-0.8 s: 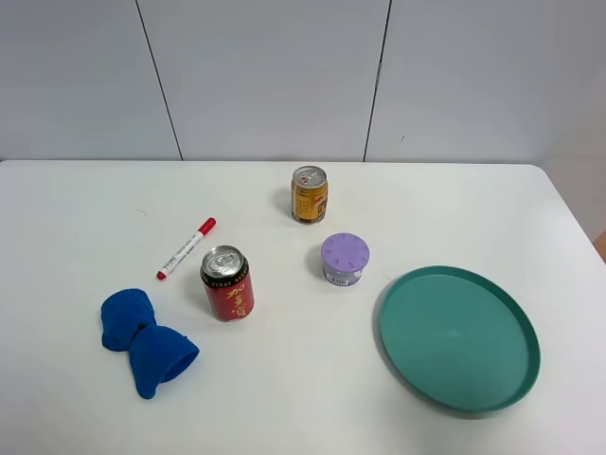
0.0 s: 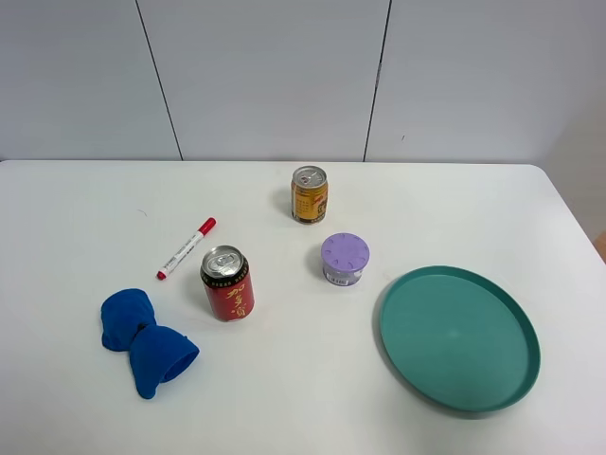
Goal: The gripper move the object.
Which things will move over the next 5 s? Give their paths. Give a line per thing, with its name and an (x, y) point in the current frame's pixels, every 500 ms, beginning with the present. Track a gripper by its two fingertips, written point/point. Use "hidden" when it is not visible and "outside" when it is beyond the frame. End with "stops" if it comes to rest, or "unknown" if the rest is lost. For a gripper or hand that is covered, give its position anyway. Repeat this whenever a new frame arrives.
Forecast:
red and white marker: (187, 248) (187, 248) (187, 248) (187, 248) (187, 248) (187, 248) (187, 248) (184, 248) (173, 230) (212, 178) (301, 176)
black robot gripper: outside outside (90, 155)/(96, 143) (116, 174)/(117, 163) (160, 205)/(154, 196) (204, 236)/(190, 229) (204, 250)/(189, 240) (193, 254)/(181, 244) (180, 235)/(173, 228) (220, 186)/(212, 177) (305, 187)/(297, 176)

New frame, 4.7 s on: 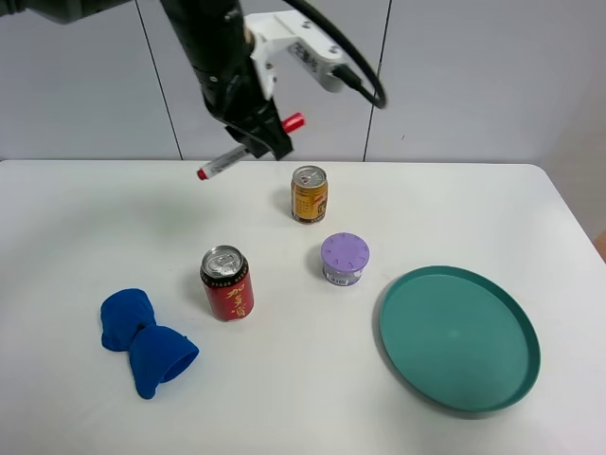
red and white marker: (251, 147) (340, 200) (430, 252) (475, 290) (464, 307) (459, 317) (453, 336) (450, 334) stops
black robot gripper: (259, 157)/(250, 146) (342, 211)/(334, 200) (426, 264)/(418, 255) (468, 302)/(461, 293) (460, 317)/(453, 309) (463, 326)/(451, 315) (480, 340)/(454, 321) outside outside outside outside

